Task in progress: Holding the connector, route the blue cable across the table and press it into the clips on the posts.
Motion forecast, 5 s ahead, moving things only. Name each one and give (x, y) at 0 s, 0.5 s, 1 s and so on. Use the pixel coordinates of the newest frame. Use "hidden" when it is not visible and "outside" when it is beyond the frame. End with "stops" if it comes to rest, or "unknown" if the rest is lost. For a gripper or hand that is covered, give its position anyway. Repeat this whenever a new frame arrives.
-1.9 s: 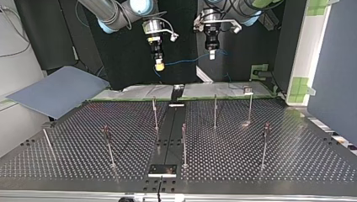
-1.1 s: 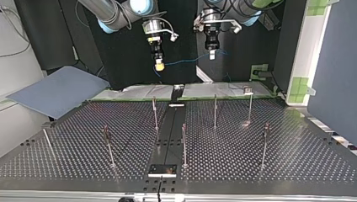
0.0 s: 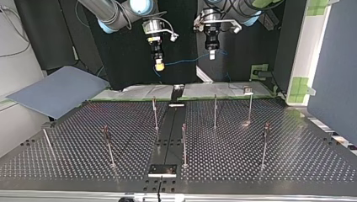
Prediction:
blue cable: (198, 58) (198, 58) (198, 58) (198, 58) (198, 58) (198, 58) (199, 57) (200, 55) (200, 55) (199, 56) (204, 69)
robot's left gripper: (211, 57) (210, 57) (210, 57) (210, 57) (210, 57) (210, 57) (210, 57) (211, 57) (213, 58) (212, 56) (214, 70)
robot's right gripper: (161, 67) (161, 67) (161, 67) (161, 67) (161, 67) (161, 67) (164, 61) (164, 60) (164, 60) (161, 65) (168, 80)

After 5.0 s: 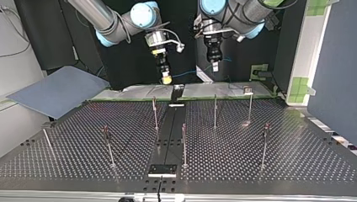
blue cable: (204, 69) (214, 81) (225, 90) (235, 89) (240, 96) (245, 103) (250, 109) (254, 112) (257, 115) (257, 117) (254, 119)
robot's left gripper: (214, 70) (235, 78) (254, 86) (261, 94) (275, 105) (277, 117) (283, 120) (288, 123) (292, 126) (292, 133) (289, 136)
robot's right gripper: (168, 80) (176, 92) (185, 98) (202, 96) (206, 102) (209, 104) (212, 110) (217, 113) (223, 116) (220, 117) (218, 118)

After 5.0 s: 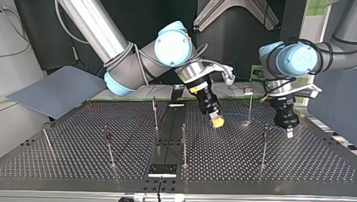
blue cable: (254, 119) (252, 122) (247, 122) (247, 124) (247, 126) (247, 126) (247, 126) (245, 128) stops
robot's left gripper: (289, 136) (292, 150) (288, 149) (289, 153) (289, 148) (289, 133) (275, 114) (272, 116) (272, 120) (256, 117) (251, 122)
robot's right gripper: (218, 118) (212, 122) (205, 127) (202, 127) (206, 128) (207, 131) (206, 131) (202, 132) stops

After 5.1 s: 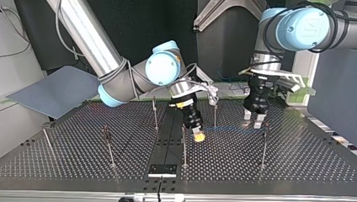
blue cable: (243, 129) (243, 129) (243, 128) (243, 129) (243, 130) (244, 130) (244, 131) (243, 127) (243, 117) (241, 105) (238, 100)
robot's left gripper: (251, 121) (246, 123) (240, 128) (235, 137) (235, 137) (241, 142) (244, 144) (241, 138) (241, 124) (239, 111) (233, 98)
robot's right gripper: (200, 133) (200, 133) (200, 133) (200, 132) (200, 132) (199, 132) (199, 133) (200, 132) (201, 124) (196, 112) (194, 103)

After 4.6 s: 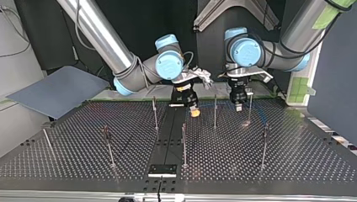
blue cable: (240, 102) (238, 99) (236, 97) (235, 97) (235, 100) (234, 102) (232, 104) (232, 105) (232, 105) (231, 105) (230, 101)
robot's left gripper: (238, 109) (232, 97) (229, 98) (228, 101) (231, 109) (229, 113) (232, 116) (235, 122) (237, 120) (234, 111) (230, 105)
robot's right gripper: (196, 109) (193, 103) (191, 100) (191, 100) (190, 103) (186, 108) (183, 108) (181, 113) (179, 114) stops

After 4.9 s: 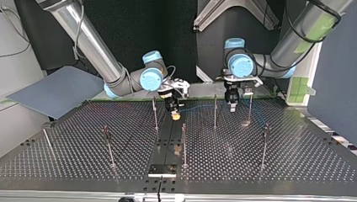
robot's left gripper: (230, 107) (229, 95) (210, 83) (198, 88) (195, 100) (194, 110) (194, 117) (196, 114) (201, 115) (198, 116) (202, 114)
robot's right gripper: (177, 113) (177, 113) (176, 114) (173, 115) (172, 116) (172, 116) (170, 117) (170, 117) (169, 118) (169, 118) (165, 119)

